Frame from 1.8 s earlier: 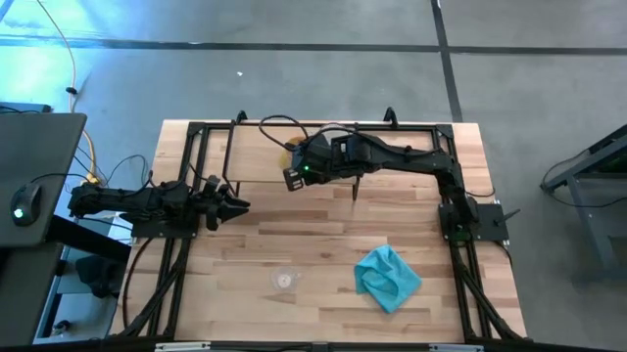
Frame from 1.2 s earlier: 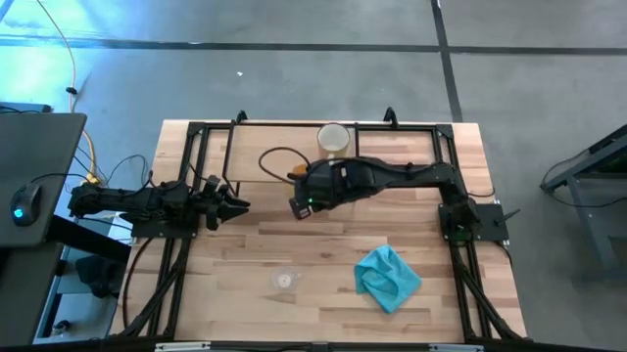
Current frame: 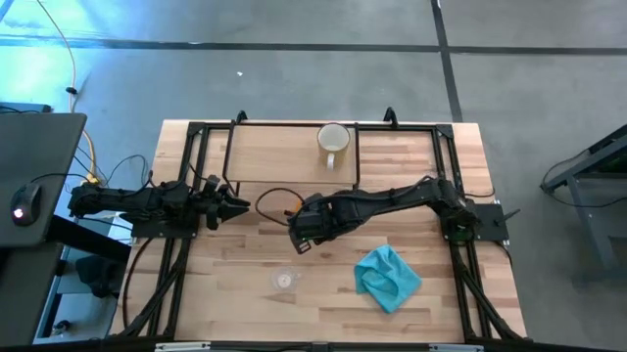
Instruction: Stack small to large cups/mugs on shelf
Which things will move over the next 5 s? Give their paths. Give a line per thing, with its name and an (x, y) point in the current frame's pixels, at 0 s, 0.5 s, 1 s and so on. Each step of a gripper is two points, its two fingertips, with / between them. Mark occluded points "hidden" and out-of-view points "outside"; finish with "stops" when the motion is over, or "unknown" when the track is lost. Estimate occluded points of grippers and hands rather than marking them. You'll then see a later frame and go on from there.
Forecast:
robot's right gripper: (317, 232)/(318, 231) (316, 240)/(317, 239) (307, 244)/(308, 244) (302, 241)/(304, 241) (304, 244)/(305, 244) (308, 246)/(309, 245) (314, 239)/(316, 239) stops

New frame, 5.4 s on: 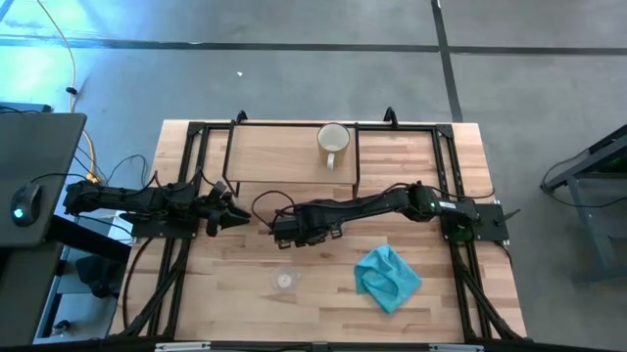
robot's left gripper: (250, 217)/(249, 222) (250, 217)/(249, 222) (250, 217)/(249, 222) (250, 217)/(249, 222) (250, 217)/(249, 222) (250, 217)/(249, 222) (250, 218)/(249, 222) (250, 217)/(249, 221) (250, 218)/(249, 222) (244, 233)/(240, 237) (246, 237)/(242, 243)
robot's right gripper: (304, 238)/(309, 238) (302, 240)/(307, 239) (300, 243)/(308, 241) (295, 246)/(303, 243) (292, 249)/(300, 246) (282, 247)/(290, 245) (295, 255)/(303, 252) (288, 245)/(296, 243) (278, 234)/(285, 232) (257, 243)/(263, 240) (247, 246)/(250, 239)

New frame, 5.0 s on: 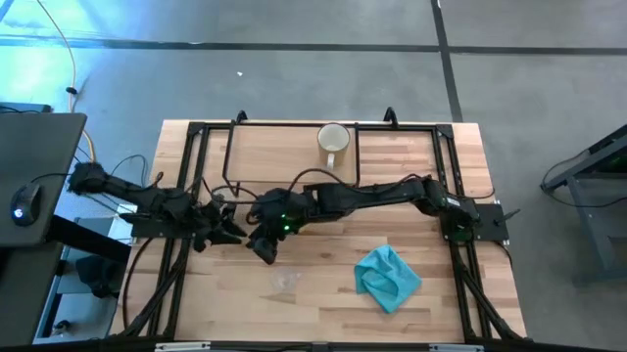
white mug with orange interior: hidden (294, 219) (294, 219) (294, 219) (294, 219) (294, 219) (294, 218) (297, 214) (294, 196) (290, 173) (289, 155)
robot's left gripper: (246, 237)/(242, 243) (264, 235)/(263, 245) (283, 236)/(286, 246) (277, 228)/(281, 237) (276, 227)/(281, 236) (279, 229)/(284, 237) (284, 226)/(286, 229) (286, 225)/(288, 227) (286, 210)/(288, 212) (285, 183)/(288, 185) (280, 170)/(283, 171)
robot's right gripper: (247, 246)/(250, 239) (254, 232)/(254, 223) (291, 195)/(292, 183) (312, 200)/(313, 188) (312, 197)/(314, 185) (312, 198)/(314, 186) (314, 199)/(315, 187) (317, 200)/(318, 188) (324, 202)/(325, 190) (334, 211)/(335, 199) (338, 205)/(340, 193)

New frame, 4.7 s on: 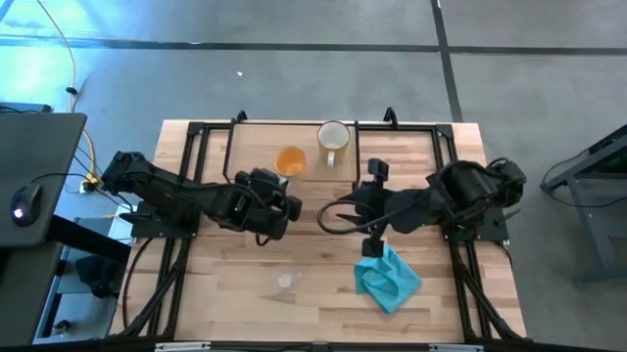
white mug with orange interior: (290, 164) (288, 149) (290, 148) (288, 145) (286, 142) (289, 144) stops
robot's left gripper: (284, 178)/(287, 180) (285, 164)/(288, 165) (291, 164)/(294, 165) (284, 160)/(287, 160) (283, 156)/(286, 157) (287, 160)/(290, 160) (287, 160)/(290, 161) (287, 160)/(290, 161) (288, 161)/(291, 161) (288, 161)/(294, 162) (288, 162)/(299, 163)
robot's right gripper: (337, 213)/(338, 201) (341, 206)/(343, 193) (373, 203)/(375, 191) (380, 204)/(383, 191) stops

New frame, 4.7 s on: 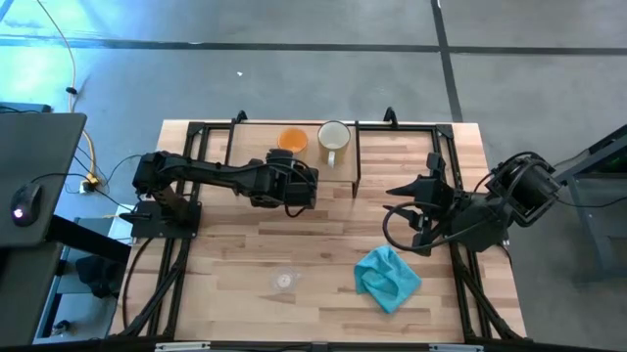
robot's left gripper: (286, 160)/(296, 162) (289, 164)/(300, 166) (289, 166)/(299, 168) (286, 182)/(297, 185) (285, 220)/(294, 227) (271, 252)/(277, 263) (266, 263)/(270, 275) (262, 286)/(267, 297) (258, 287)/(263, 297) (260, 284)/(266, 292) (271, 280)/(277, 289)
robot's right gripper: (384, 206)/(386, 194) (384, 207)/(387, 194) (385, 208)/(387, 195) (385, 208)/(387, 196) (386, 222)/(387, 210) (370, 251)/(370, 240) (351, 263)/(351, 253) (330, 263)/(329, 254) (325, 277)/(323, 269) (309, 273)/(307, 264) (308, 276)/(307, 268)

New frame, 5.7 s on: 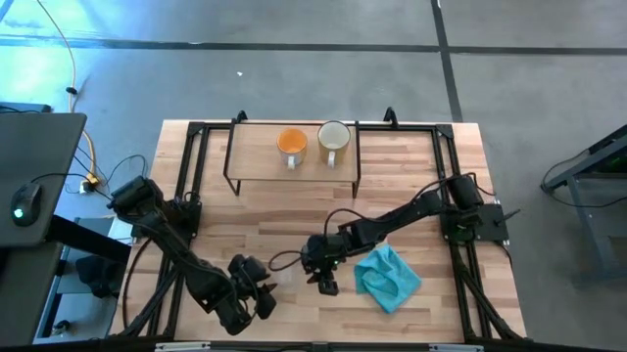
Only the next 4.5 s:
clear plastic cup: (283, 277) (284, 273) (286, 269) (287, 268) (287, 269) (288, 269) (288, 266) (289, 262) (291, 263) (296, 261)
robot's left gripper: (271, 277)/(277, 285) (271, 277)/(277, 285) (271, 276)/(277, 284) (275, 269)/(281, 276) (280, 256)/(287, 262) (280, 262)/(287, 269) (288, 271)/(294, 277) (290, 270)/(297, 276) (293, 268)/(300, 274) (296, 265)/(303, 270)
robot's right gripper: (308, 283)/(306, 275) (314, 271)/(314, 263) (304, 266)/(303, 257) (305, 272)/(303, 264) (306, 280)/(305, 272) (310, 281)/(309, 273) (309, 272)/(308, 264) (303, 272)/(302, 264) (309, 273)/(307, 265) (311, 257)/(310, 249)

